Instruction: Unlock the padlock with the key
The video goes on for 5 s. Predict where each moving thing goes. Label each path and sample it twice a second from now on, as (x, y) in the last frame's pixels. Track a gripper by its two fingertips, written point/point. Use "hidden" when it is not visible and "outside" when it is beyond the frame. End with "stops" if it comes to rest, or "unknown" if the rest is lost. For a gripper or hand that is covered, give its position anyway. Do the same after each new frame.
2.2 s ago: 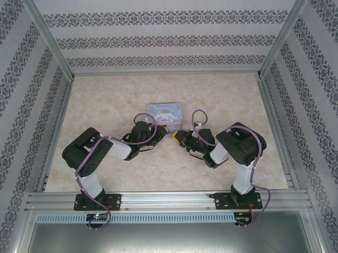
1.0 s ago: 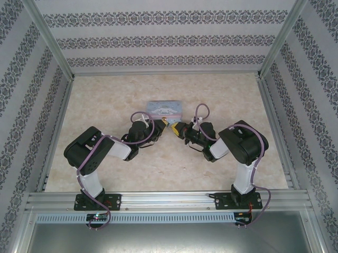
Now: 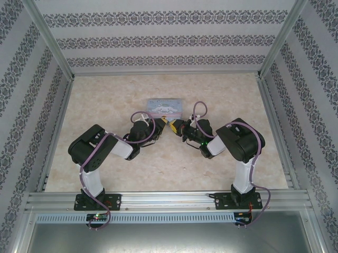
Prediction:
light blue cartoon tin box: (165, 111) (167, 116) (167, 116) (171, 117) (174, 118) stops
small teal padlock: (167, 123) (168, 130) (168, 130) hidden hidden hidden hidden hidden hidden hidden hidden
small silver key: (171, 125) (172, 132) (172, 132) hidden hidden hidden hidden hidden hidden hidden hidden
robot's left gripper: (166, 123)/(166, 122) (167, 130)/(168, 129) (168, 130)/(168, 129) (169, 132)/(170, 131) stops
robot's right gripper: (170, 123)/(170, 123) (176, 124)/(177, 131) (177, 130)/(181, 135) (175, 136)/(181, 135) (176, 145)/(180, 142) (175, 141)/(178, 139) (176, 139)/(177, 138) (177, 136)/(177, 136) (175, 132)/(179, 131) (174, 140)/(180, 137) (175, 139)/(179, 136)

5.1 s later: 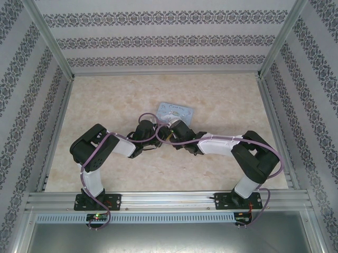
light blue cartoon tin box: (174, 118) (174, 117) (172, 117) (172, 115) (170, 112) stops
small silver key: hidden hidden hidden hidden (174, 135) (174, 135) hidden (163, 131) stops
robot's left gripper: (172, 133)/(172, 132) (171, 133)/(172, 132) (171, 132)/(171, 131) (169, 134)/(171, 131) (164, 136)/(171, 129) (150, 122)/(160, 115) (145, 124)/(156, 117) (145, 124)/(156, 117) (145, 124)/(155, 117) (145, 119)/(155, 112) (145, 121)/(156, 114)
robot's right gripper: (174, 138)/(179, 136) (175, 136)/(175, 136) (173, 134)/(180, 134) (174, 130)/(181, 131) (177, 120)/(183, 122) (174, 127)/(180, 128) (170, 129)/(174, 130) (175, 129)/(175, 129) (172, 127)/(176, 129) (171, 127)/(174, 128) (170, 124)/(172, 126)

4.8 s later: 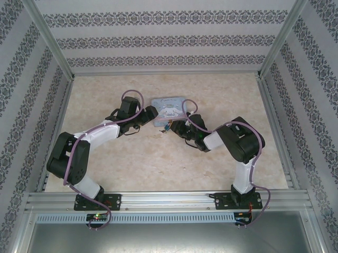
light blue cartoon tin box: (169, 112) (166, 110) (167, 109) (167, 109) (167, 109) (167, 109) (167, 108) (167, 107) (166, 107) stops
small teal padlock: (167, 126) (166, 124) (166, 124) (169, 123) (171, 121) (171, 121) (171, 121) (171, 120) (170, 120) stops
small silver key: (163, 131) (162, 130) (162, 129) (164, 127) (166, 125) (166, 125) (166, 125) (166, 124) stops
robot's right gripper: (171, 125)/(173, 127) (170, 123)/(170, 124) (170, 123)/(170, 123) (174, 121)/(174, 121) (183, 122)/(183, 123) (184, 120)/(184, 121) (177, 117)/(179, 120) (175, 117)/(177, 120) (174, 116)/(175, 117) (175, 117)/(175, 117) (178, 115)/(178, 115)

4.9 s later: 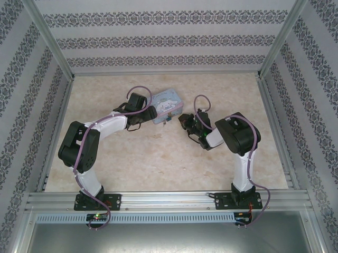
light blue cartoon tin box: (165, 106) (161, 99) stops
robot's left gripper: (140, 118)/(153, 114) (142, 112)/(155, 108) (138, 111)/(151, 106) (133, 112)/(147, 106) (148, 122)/(162, 120) (158, 119)/(173, 118) (173, 126)/(188, 126) (147, 118)/(165, 118) (91, 118)/(111, 113) (90, 125)/(109, 121) (98, 121)/(116, 120)
robot's right gripper: (179, 117)/(179, 117) (171, 97)/(171, 98) (173, 120)/(173, 120) (186, 113)/(189, 117) (198, 119)/(205, 127) (208, 119)/(214, 128) (211, 118)/(216, 128) (212, 122)/(221, 133) (232, 113)/(249, 123) (231, 116)/(249, 122) (221, 118)/(239, 119)

